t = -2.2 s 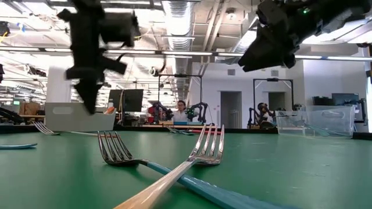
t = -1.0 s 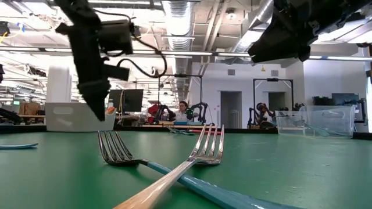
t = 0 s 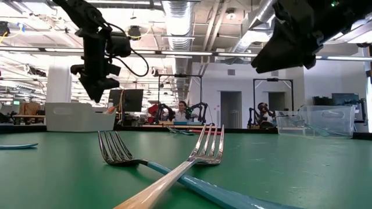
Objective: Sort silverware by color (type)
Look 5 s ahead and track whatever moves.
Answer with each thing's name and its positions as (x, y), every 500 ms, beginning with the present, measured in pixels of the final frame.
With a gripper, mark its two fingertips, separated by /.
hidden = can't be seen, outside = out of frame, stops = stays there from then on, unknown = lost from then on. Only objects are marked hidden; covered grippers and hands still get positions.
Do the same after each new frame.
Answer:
red-handled knife: (200, 131) (200, 131) (200, 131) (200, 131) (202, 131) (213, 129) (260, 139) (263, 140) (262, 140) (262, 140) (282, 127)
robot's left gripper: (92, 98)/(96, 101) (143, 91)/(146, 91) (152, 96)/(156, 95) (145, 105)/(148, 104) (145, 104)/(148, 103) (139, 108)/(142, 107) (141, 102)/(144, 101) (154, 90)/(157, 86) (153, 91)/(156, 88) (151, 93)/(154, 90) (149, 95)/(152, 93)
robot's right gripper: (251, 65)/(256, 71) (221, 73)/(226, 79) (208, 97)/(213, 99) (205, 125)/(211, 125) (215, 141)/(219, 141) (226, 131)/(227, 130) (291, 89)/(291, 89) (245, 96)/(249, 97) (241, 135)/(245, 134) (239, 143)/(241, 142) (253, 142)/(253, 141)

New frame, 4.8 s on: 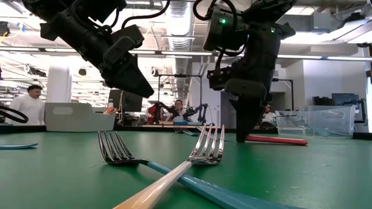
red-handled knife: (262, 140) (321, 101) (360, 56) hidden hidden hidden hidden hidden hidden hidden hidden
robot's left gripper: (149, 95)/(152, 93) (149, 95)/(152, 93) (151, 92)/(155, 89) (151, 92)/(155, 89) (151, 92)/(155, 89) (153, 90)/(157, 87) (156, 73)/(157, 69) (128, 62)/(118, 55) (125, 62)/(115, 54) (124, 65)/(115, 57) (126, 67)/(118, 59)
robot's right gripper: (245, 151)/(246, 149) (290, 105)/(290, 105) outside outside outside outside (293, 23)/(292, 46) (232, 5)/(232, 29) (200, 48)/(197, 68) (212, 124)/(215, 133) (207, 139)/(210, 148)

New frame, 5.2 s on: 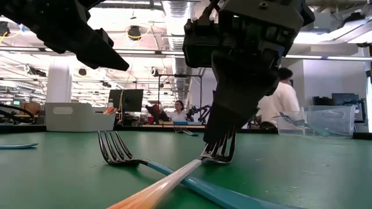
orange-handled fork: (180, 173) (187, 174) (145, 130) (151, 115) (157, 101) (159, 96) (133, 90) (114, 75) (109, 58) (101, 61) (93, 63)
blue-handled fork: (185, 179) (185, 179) (185, 179) (175, 176) (165, 173) (162, 171) stops
robot's left gripper: (127, 67)/(118, 60) (128, 67)/(121, 60) (137, 59)/(133, 51) (163, 70)/(162, 59) (183, 91)/(184, 86) (183, 93)/(183, 93) (148, 88)/(148, 88) (124, 62)/(124, 62) (117, 58)/(117, 58) (113, 63)/(113, 63) (105, 50)/(105, 50)
robot's right gripper: (210, 140)/(212, 149) (223, 146)/(222, 148) (219, 87)/(219, 88) (207, 62)/(207, 62) (201, 56)/(202, 56) (200, 55)/(201, 55) (199, 85)/(208, 87) (183, 108)/(195, 110) (179, 105)/(191, 107) (180, 106)/(191, 108) (175, 105)/(187, 108)

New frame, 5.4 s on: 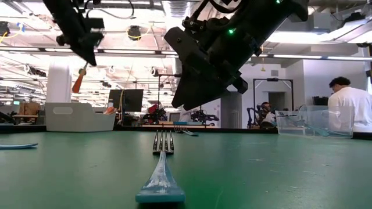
orange-handled fork: (87, 66) (85, 88) (84, 106) hidden hidden hidden hidden hidden hidden hidden hidden
blue-handled fork: (162, 171) (162, 171) (162, 171) (162, 171) (162, 171) (162, 171) (162, 171) (162, 171) (162, 171) (162, 171) (165, 163)
robot's left gripper: (95, 65)/(95, 65) (89, 92)/(89, 92) (85, 98)/(90, 99) (105, 90)/(109, 91) (122, 74)/(124, 73) (127, 69)/(129, 67) (125, 95)/(127, 93) (130, 92)/(131, 89) (138, 101)/(136, 97) (143, 106)/(141, 103) (142, 107)/(140, 104)
robot's right gripper: (174, 105)/(186, 108) (174, 105)/(186, 108) (174, 105)/(186, 108) (174, 124)/(186, 126) (164, 113)/(176, 116) (162, 112)/(173, 115) (164, 113)/(172, 115) (159, 107)/(170, 111) (173, 120)/(179, 124) (165, 120)/(176, 126) (159, 140)/(170, 145)

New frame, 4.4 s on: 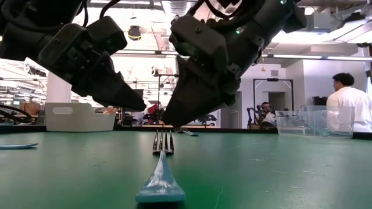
blue-handled fork: (162, 171) (162, 171) (179, 128) (195, 84) (202, 51) (196, 34) (195, 30) (193, 36) stops
robot's left gripper: (143, 107)/(141, 104) (143, 107)/(140, 104) (143, 107)/(141, 104) (165, 72)/(164, 65) (194, 32)/(193, 19) (195, 39)/(195, 29) (194, 30)/(194, 29) (194, 36)/(194, 36) (194, 36)/(194, 36) (195, 38)/(195, 38) (195, 39)/(195, 39)
robot's right gripper: (166, 120)/(176, 125) (158, 140)/(170, 145) (163, 137)/(164, 137) (188, 46)/(189, 46) (204, 5)/(204, 5) outside outside outside (232, 15)/(243, 26) (209, 14)/(219, 29) (198, 16)/(209, 31)

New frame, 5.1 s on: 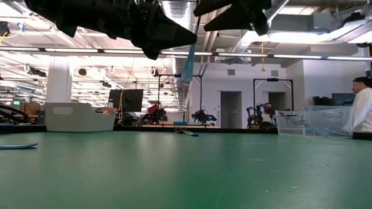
blue-handled fork: (195, 37) (196, 36) (213, 54) (241, 82) (289, 98) (291, 71) (299, 85) (305, 102) (311, 116) (316, 128) (316, 128)
robot's left gripper: (195, 39)/(195, 39) (196, 32)/(196, 32) (196, 31)/(196, 31) (193, 47)/(193, 45) (184, 68)/(185, 67) (184, 69)/(184, 68) (177, 81)/(178, 80) (174, 86)/(174, 86) (167, 92)/(168, 91) (67, 86)/(63, 84) outside
robot's right gripper: (196, 14)/(206, 29) (192, 20)/(194, 23) (193, 22)/(194, 23) (228, 74)/(228, 74) (274, 92)/(274, 92) (281, 67)/(282, 67) (290, 81)/(291, 81) (296, 100)/(299, 97) (287, 101)/(296, 92) (249, 91)/(259, 89) (237, 64)/(246, 72)

